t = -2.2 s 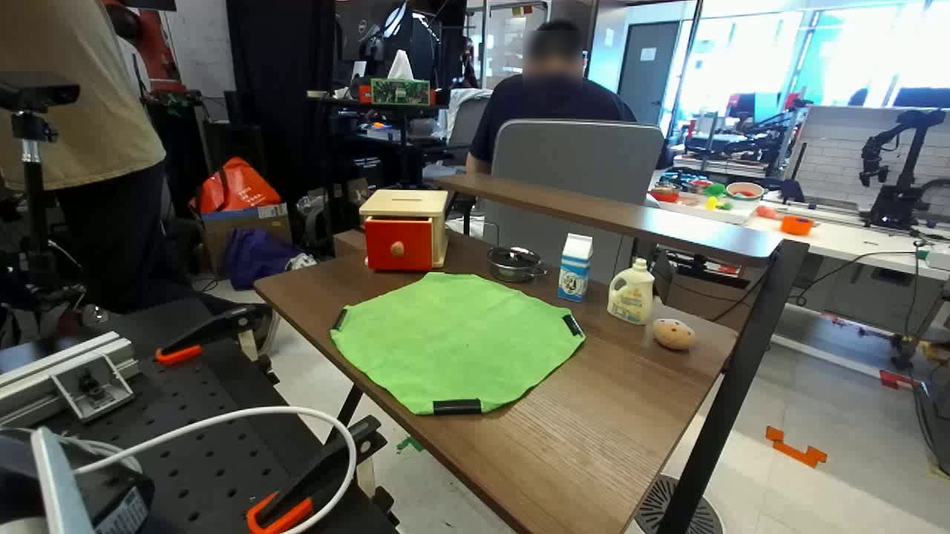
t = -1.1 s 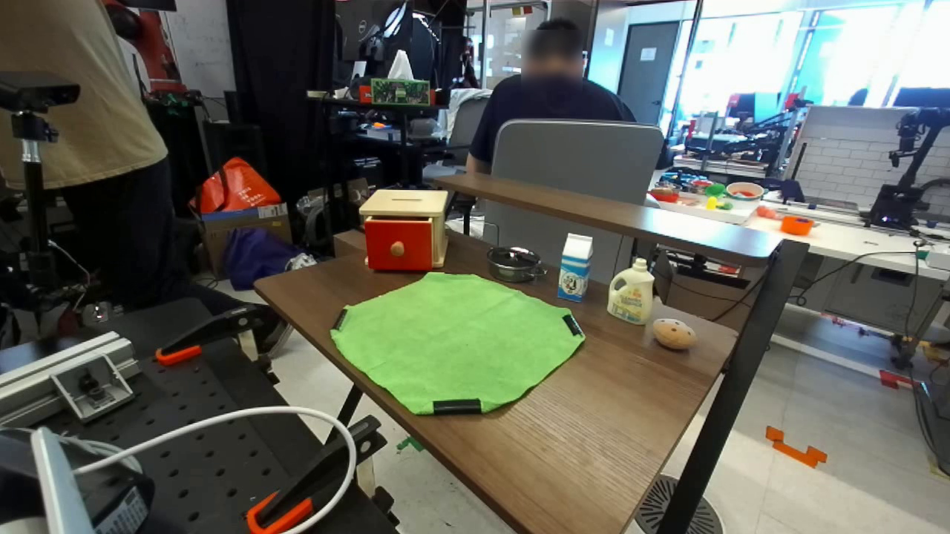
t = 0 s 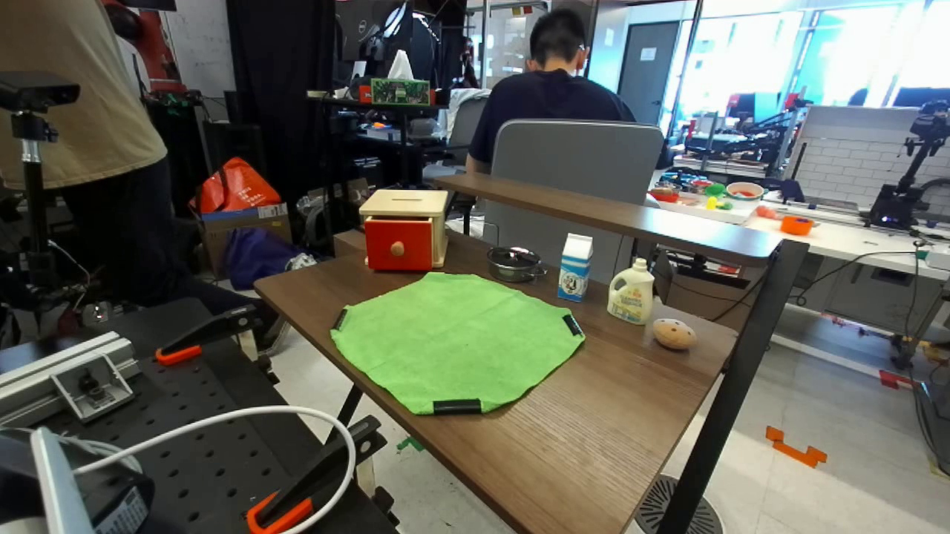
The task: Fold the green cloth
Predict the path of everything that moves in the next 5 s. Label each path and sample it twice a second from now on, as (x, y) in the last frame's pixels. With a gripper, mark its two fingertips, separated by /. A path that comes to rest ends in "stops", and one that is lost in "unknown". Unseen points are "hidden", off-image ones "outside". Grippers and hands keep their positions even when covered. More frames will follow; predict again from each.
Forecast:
gripper: outside (263, 80)/(227, 69) (349, 193)/(301, 190) (406, 251)/(347, 250) (406, 260)/(349, 258) (395, 275)/(339, 273) (379, 290)/(321, 290) (375, 299)/(316, 302) (369, 311)/(313, 313) (354, 314)/(332, 315) (350, 314)/(342, 314)

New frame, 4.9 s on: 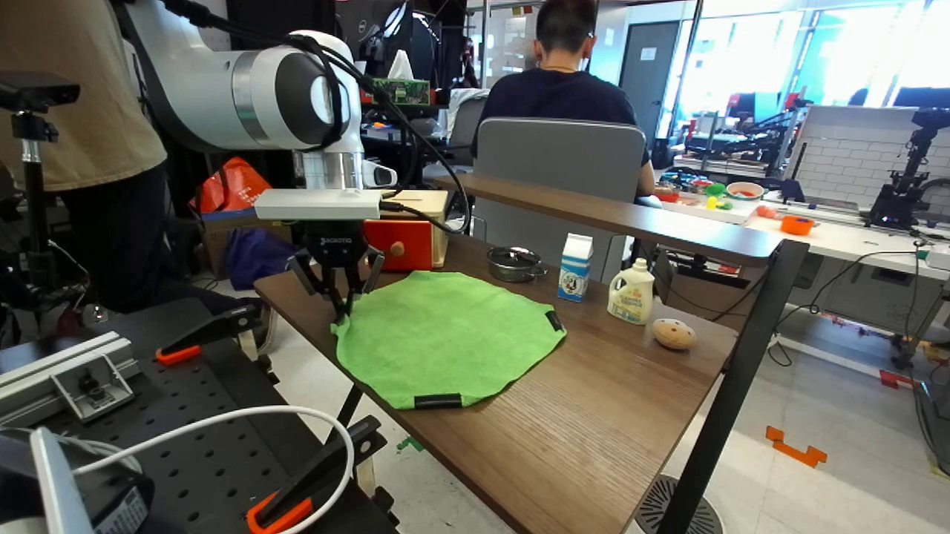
green cloth: (444, 337) (447, 335) (459, 337) (472, 338) (485, 337) (497, 337) (509, 337) stops
gripper: (350, 314)/(342, 315) (355, 303)/(348, 304) (397, 266)/(390, 267) (463, 257)/(454, 257) (507, 263)/(498, 263) (550, 276)/(540, 275) (576, 294)/(567, 293) (580, 325)/(569, 323) (607, 327)/(560, 321) (624, 267)/(558, 255) (522, 287)/(474, 258)

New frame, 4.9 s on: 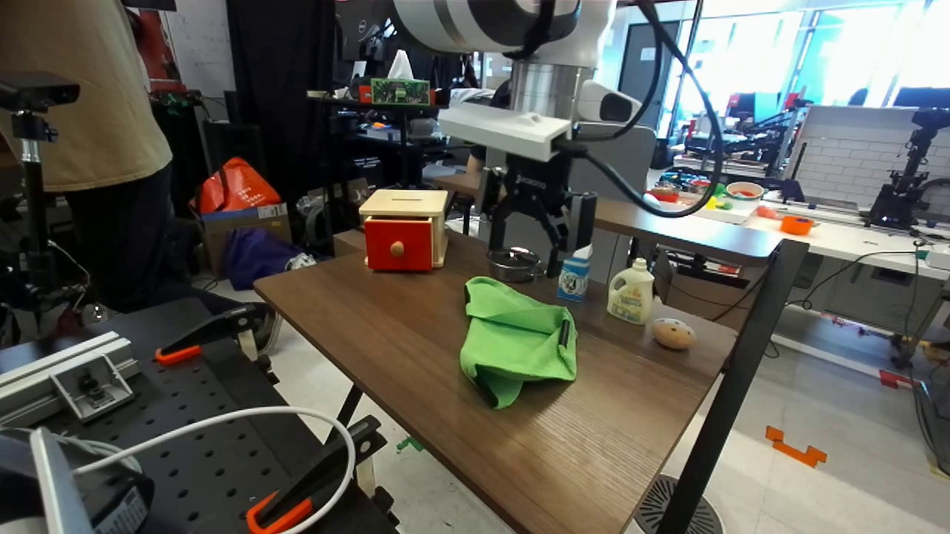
gripper: (555, 276)/(501, 252) (448, 323)/(414, 283) (439, 354)/(405, 307) (464, 386)/(422, 336) (469, 380)/(425, 334) (489, 367)/(442, 328) (500, 387)/(452, 348) (489, 401)/(454, 373) (481, 386)/(471, 380) (475, 393)/(472, 392) (513, 332)/(509, 331)

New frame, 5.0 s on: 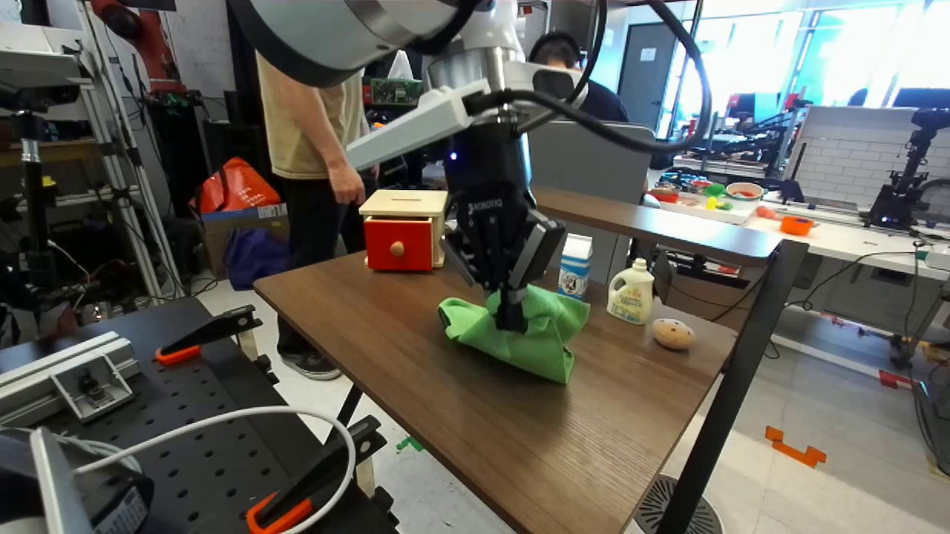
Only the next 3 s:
green cloth: (518, 329) (499, 310) (486, 313) (476, 319) stops
gripper: (513, 332)/(509, 331) (488, 255)/(485, 256) (446, 282)/(443, 282) (432, 314)/(424, 314) (456, 296)/(417, 301) (487, 244)/(434, 254) (482, 226)/(430, 230)

